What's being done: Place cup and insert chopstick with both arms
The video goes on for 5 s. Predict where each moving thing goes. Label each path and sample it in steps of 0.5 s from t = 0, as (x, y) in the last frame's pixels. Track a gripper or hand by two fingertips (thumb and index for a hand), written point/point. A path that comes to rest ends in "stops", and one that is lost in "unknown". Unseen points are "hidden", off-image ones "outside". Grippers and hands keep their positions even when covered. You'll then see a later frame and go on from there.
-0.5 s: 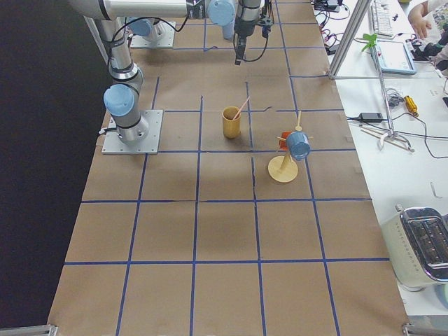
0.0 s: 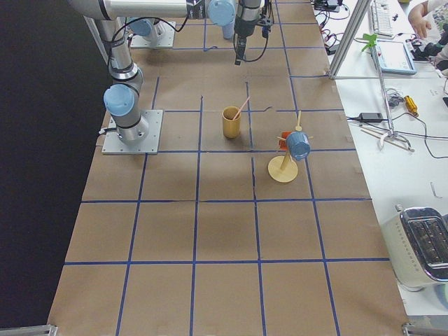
robot's left gripper: outside outside outside/(236, 8) (228, 16)/(229, 25) (224, 22)/(224, 30) (225, 27)/(225, 30) (230, 25)/(230, 26) (240, 36)/(240, 37) (247, 59)/(248, 59) (245, 65)/(246, 66) (246, 52)/(248, 62)
robot's right gripper: (239, 51)/(237, 64) (239, 51)/(237, 64) (239, 51)/(237, 64) (239, 51)/(237, 64) (239, 51)/(237, 64) (239, 51)/(238, 65) (244, 68)/(246, 84) (242, 88)/(243, 103) (241, 95)/(242, 110) (248, 97)/(249, 111) (248, 98)/(249, 108)

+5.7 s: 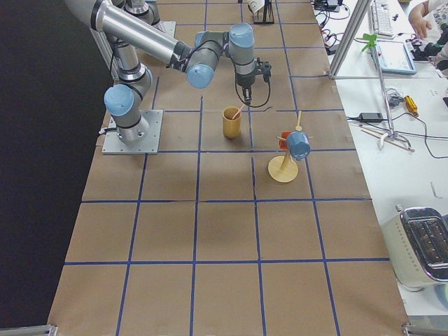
pink chopstick: (237, 113) (239, 94) (243, 73) (252, 51) (254, 49) (255, 49) (254, 55) (252, 62) stops
person's hand: (431, 28)/(425, 38) (428, 28)/(422, 37) (427, 27)/(421, 37) (428, 27)/(422, 36) (422, 26)/(417, 33) (418, 25)/(414, 31) (423, 26)/(417, 34) (427, 27)/(421, 37) (429, 28)/(422, 38) stops
robot's left gripper: outside/(240, 2) outside stops
robot's right gripper: (248, 102)/(248, 103) (253, 85)/(253, 86) (258, 58)/(258, 59) (270, 32)/(270, 33) (273, 26)/(273, 27) (268, 38)/(268, 39) (266, 41)/(265, 45) (266, 28)/(265, 39) (250, 28)/(249, 41) (241, 39)/(239, 52) (244, 43)/(242, 57)

